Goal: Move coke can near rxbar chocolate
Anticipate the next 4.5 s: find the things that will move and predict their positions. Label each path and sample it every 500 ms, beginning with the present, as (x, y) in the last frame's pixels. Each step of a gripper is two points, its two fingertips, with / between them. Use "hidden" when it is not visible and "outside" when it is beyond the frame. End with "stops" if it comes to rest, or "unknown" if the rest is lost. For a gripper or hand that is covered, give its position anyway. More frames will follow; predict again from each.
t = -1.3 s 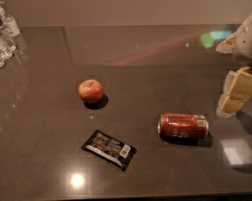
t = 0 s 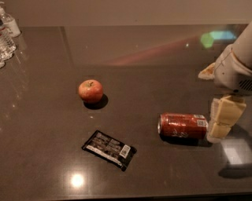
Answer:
red coke can: (183, 126) (183, 126) (183, 126) (182, 125) (182, 124) (172, 123) (162, 122) (152, 122) (146, 124) (143, 126)
robot gripper: (199, 77)/(213, 140) (192, 85)/(208, 147) (185, 93)/(203, 154) (184, 102)/(196, 145) (183, 111)/(190, 136) (172, 110)/(180, 134) (161, 108)/(171, 133) (151, 108)/(162, 133) (144, 110)/(155, 134) (141, 111)/(152, 135)

